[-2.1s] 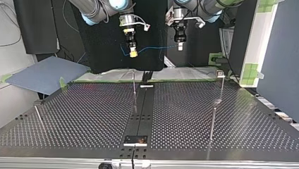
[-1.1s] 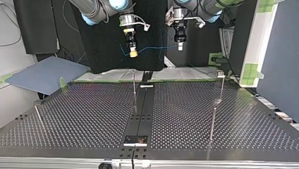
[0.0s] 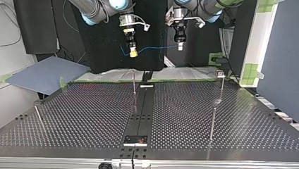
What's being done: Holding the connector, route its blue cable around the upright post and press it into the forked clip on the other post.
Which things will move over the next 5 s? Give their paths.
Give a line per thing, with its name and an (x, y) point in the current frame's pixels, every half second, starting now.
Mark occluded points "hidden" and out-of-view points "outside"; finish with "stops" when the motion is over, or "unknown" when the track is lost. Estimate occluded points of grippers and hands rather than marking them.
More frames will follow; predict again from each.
thin blue cable: (152, 48) (153, 47) (153, 46) (154, 46) (154, 48) (154, 50) (156, 54) (158, 66) (161, 74) (167, 79) (174, 85)
robot's left gripper: (180, 49) (180, 49) (180, 49) (177, 48) (177, 49) (179, 57) (185, 62) (189, 65) (196, 70) (209, 79) (225, 90)
robot's right gripper: (134, 54) (134, 54) (134, 54) (139, 47) (136, 45) (131, 44) (131, 51) (134, 61) (133, 70) (132, 75) (132, 82)

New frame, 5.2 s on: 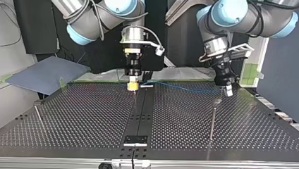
thin blue cable: (177, 87) (183, 96) (189, 105) (193, 112) (193, 118) (190, 122) (185, 123) (179, 123) (175, 123) (173, 122) (172, 117)
robot's left gripper: (230, 94) (236, 100) (250, 115) (257, 124) (255, 132) (248, 131) (240, 130) (232, 127) (228, 127) (223, 127) (220, 125)
robot's right gripper: (133, 86) (132, 95) (135, 104) (137, 107) (137, 115) (138, 115) (129, 115) (123, 114) (120, 113) (121, 108) (123, 102)

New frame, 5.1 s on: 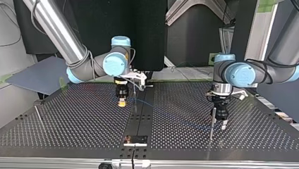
thin blue cable: (172, 116) (170, 111) (167, 108) (164, 104) (163, 100) (162, 93) (161, 86) (163, 83) (166, 80) (168, 79) (169, 81)
robot's left gripper: (220, 125) (218, 125) (218, 124) (216, 123) stops
robot's right gripper: (123, 101) (123, 93) (116, 88) (109, 82) (107, 73) (103, 61) (97, 52) (101, 38) (104, 40) (105, 42) (108, 44)

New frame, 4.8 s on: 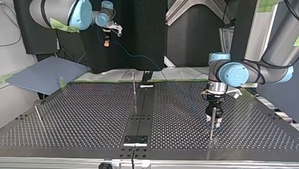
thin blue cable: (168, 81) (171, 81) (170, 78) (167, 77) stops
robot's left gripper: (214, 123) (214, 123) (214, 122) (213, 121) (210, 117) (218, 118) (223, 113) (237, 105) (256, 117) (254, 127) (232, 117)
robot's right gripper: (107, 42) (108, 46) (102, 46) (96, 50) (88, 57) stops

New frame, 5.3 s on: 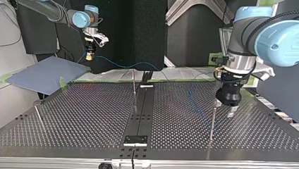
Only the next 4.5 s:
robot's left gripper: (225, 110) (221, 103) (223, 104) (223, 104) (220, 107) (215, 101) (203, 92) (192, 83) (193, 93) (193, 98)

